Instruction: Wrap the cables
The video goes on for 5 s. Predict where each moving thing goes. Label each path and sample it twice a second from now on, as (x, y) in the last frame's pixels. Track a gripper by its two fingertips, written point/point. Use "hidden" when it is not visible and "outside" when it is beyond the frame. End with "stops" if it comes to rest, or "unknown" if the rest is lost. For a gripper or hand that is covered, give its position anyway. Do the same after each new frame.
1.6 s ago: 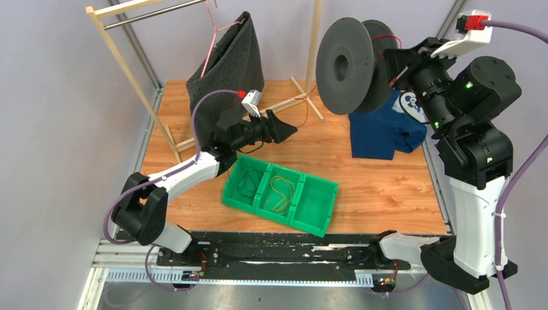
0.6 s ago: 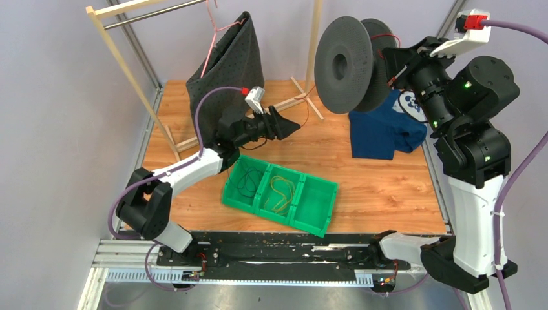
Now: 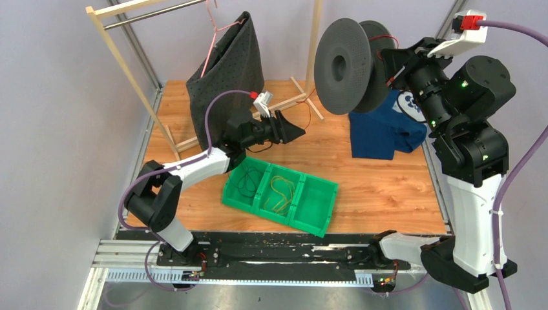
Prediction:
dark grey spool: (354, 66) (354, 78) (354, 89) (347, 108) (332, 135) (325, 161) (335, 174) (334, 174) (334, 170) (347, 155) (354, 126)
thin red cable: (349, 72) (341, 88) (332, 105) (336, 117) (346, 124) (348, 126) (349, 129) (342, 136) (336, 127) (340, 125) (341, 121)
robot's left gripper: (297, 130)/(305, 131) (301, 129)/(301, 129) (290, 138)/(290, 138) (295, 182)/(295, 182) (338, 121)/(338, 121) (336, 89)/(336, 89) (314, 106)/(314, 106) (319, 98)/(319, 98) (296, 83)/(296, 83) (290, 108)/(290, 108) (298, 151)/(298, 151)
robot's right gripper: (385, 49)/(385, 49) (386, 49)/(386, 49) (375, 75)/(375, 75) (373, 83)/(373, 83) (346, 114)/(346, 114) (336, 137)/(336, 137) (344, 145)/(345, 145) (342, 145)/(342, 145) (344, 139)/(344, 139) (365, 130)/(365, 130) (380, 101)/(380, 101)

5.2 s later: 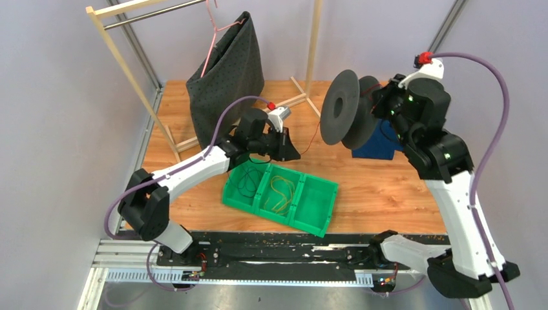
dark grey spool: (351, 110) (339, 114) (327, 135) (332, 159) (332, 166) (331, 162) (330, 157) (328, 147) (327, 140) (327, 134) (329, 125)
thin red cable: (337, 115) (339, 116) (330, 131) (337, 142) hidden hidden hidden hidden hidden hidden hidden
robot's left gripper: (300, 157)/(300, 157) (318, 143)/(318, 143) (332, 125)/(332, 125) (331, 137)/(331, 137) (314, 152)/(314, 152) (309, 152)/(309, 152) (305, 146)/(305, 146) (307, 142)/(307, 142) (306, 132)/(307, 135) (301, 120)/(304, 132) (295, 120)/(301, 142)
robot's right gripper: (375, 92)/(375, 92) (358, 95)/(359, 95) (342, 112)/(342, 112) (338, 132)/(338, 132) (334, 144)/(334, 144) (332, 135)/(332, 134) (330, 125)/(330, 125) (329, 120)/(329, 120) (330, 115)/(330, 115) (332, 112)/(332, 112) (341, 108)/(341, 108)

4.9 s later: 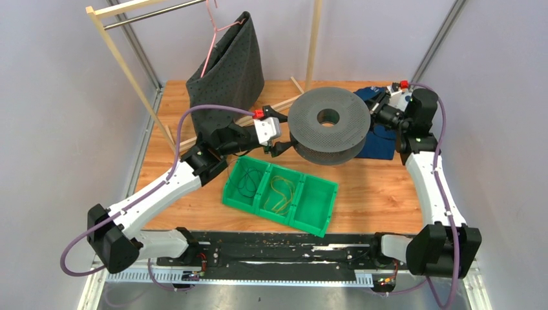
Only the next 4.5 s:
dark grey spool: (329, 126) (331, 120) (323, 123) (306, 134) (295, 139) (290, 141) (285, 142) stops
robot's left gripper: (296, 120)/(302, 141) (282, 116)/(294, 145) (245, 120)/(264, 144) (236, 121)/(259, 141) (233, 122)/(256, 141) (233, 122)/(256, 142) (232, 123)/(255, 143) (232, 117)/(256, 135) (243, 133)/(267, 145) (233, 145)/(260, 150)
robot's right gripper: (340, 108)/(340, 108) (345, 105)/(345, 105) (343, 108)/(343, 108) (320, 124)/(320, 124) (313, 130)/(313, 130) (310, 133)/(313, 139) (315, 128)/(324, 144) (328, 117)/(343, 131) (374, 136)/(402, 145) (390, 153)/(420, 164)

